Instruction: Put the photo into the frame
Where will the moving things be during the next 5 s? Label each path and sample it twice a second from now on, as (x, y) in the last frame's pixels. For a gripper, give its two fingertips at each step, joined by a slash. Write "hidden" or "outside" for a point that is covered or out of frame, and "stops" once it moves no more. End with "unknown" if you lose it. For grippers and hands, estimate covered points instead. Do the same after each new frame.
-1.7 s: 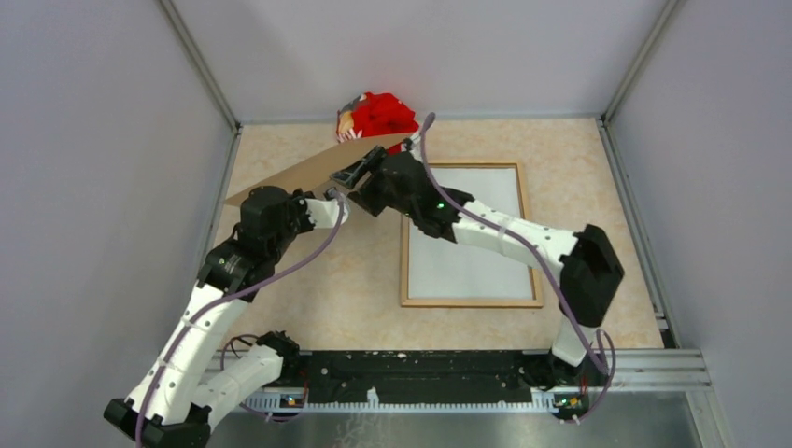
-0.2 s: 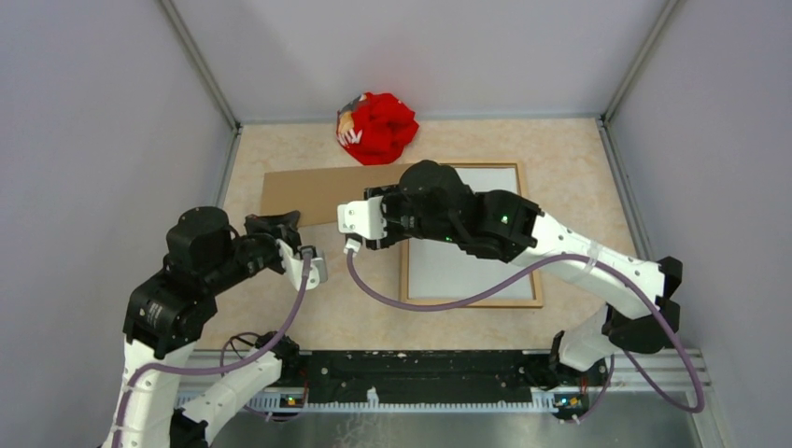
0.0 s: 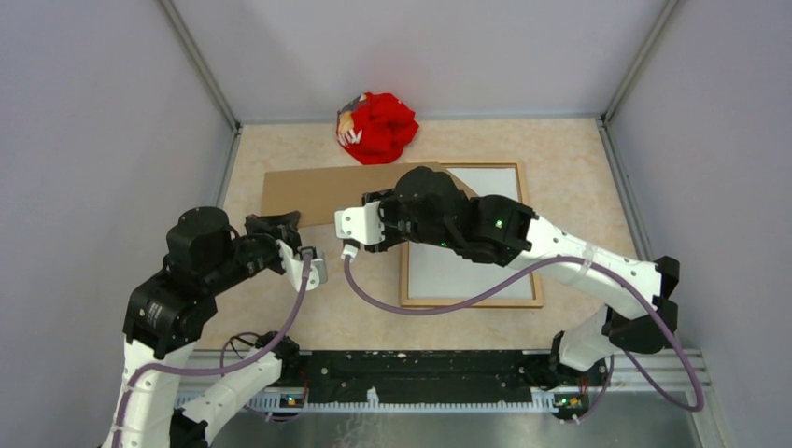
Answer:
brown backing board: (363, 199) (364, 196) (366, 156) (439, 139) (463, 173) (484, 205) (482, 217) (478, 220) (476, 221) (472, 223) (470, 224)
robot's left gripper: (300, 214)/(300, 214) (297, 210)/(297, 210) (241, 114)/(284, 157) (282, 118)/(316, 162) (331, 186)/(352, 218) (342, 190)/(362, 216) (349, 194)/(367, 219) (349, 195)/(368, 222) stops
robot's right gripper: (376, 216)/(375, 197) (372, 200)/(372, 199) (376, 157)/(377, 157) (492, 133)/(493, 133) (513, 161)/(514, 161) (525, 185)/(525, 185) (519, 195)/(519, 195) (515, 201)/(515, 201) (515, 201)/(515, 201) (509, 204)/(509, 204) (507, 206)/(507, 206)

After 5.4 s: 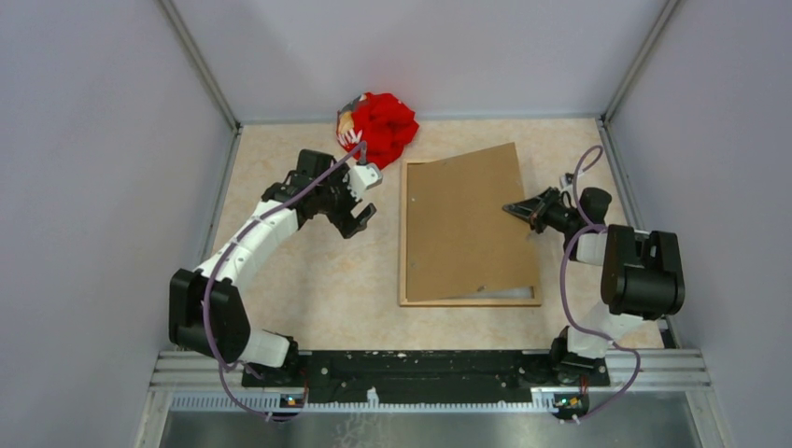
robot's left gripper: (347, 199)/(365, 226) (346, 203)/(363, 231) (346, 207)/(362, 234) (346, 207)/(362, 235) (346, 208)/(363, 236) (346, 210)/(362, 238) (346, 211)/(363, 239) (354, 220)/(369, 244) (379, 243)/(388, 253) (388, 250)/(393, 253) (393, 248)/(395, 250)
robot's right gripper: (504, 206)/(504, 207) (504, 206)/(504, 207) (503, 203)/(503, 204) (496, 204)/(500, 210) (492, 208)/(507, 217) (491, 215)/(514, 224) (494, 209)/(522, 216) (473, 204)/(492, 209) (425, 233)/(433, 234) (409, 247)/(415, 248) (403, 255)/(409, 255)

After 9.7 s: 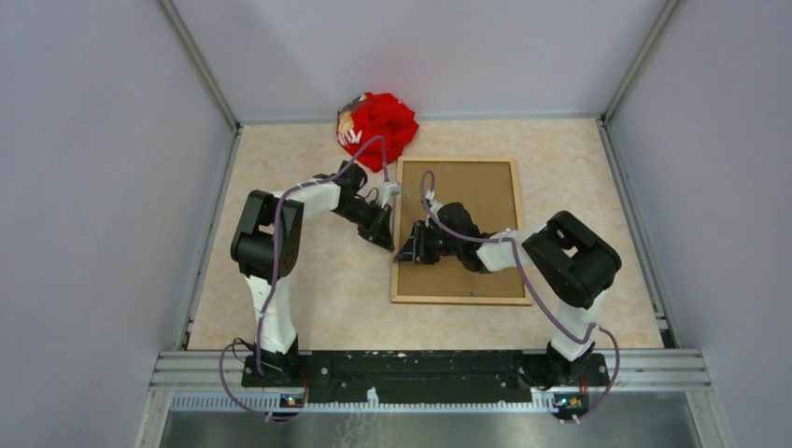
robot's right gripper: (394, 258)/(399, 259) (393, 257)/(398, 257) (392, 242)/(399, 241) (401, 264)/(407, 264) (397, 260)/(403, 260) stops

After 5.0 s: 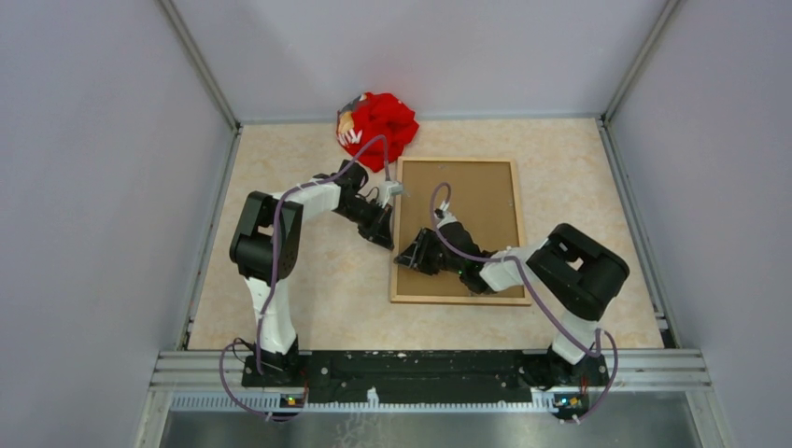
robot's left gripper: (393, 247)/(394, 248) (394, 247)/(394, 248) (394, 247)/(394, 248) (392, 242)/(393, 243) (393, 202)/(399, 205) stops
robot's right gripper: (395, 259)/(402, 261) (392, 257)/(399, 260) (391, 257)/(398, 259) (392, 232)/(399, 232) (416, 197)/(425, 199) (406, 187)/(414, 189) (403, 186)/(411, 188) (403, 188)/(409, 190) stops

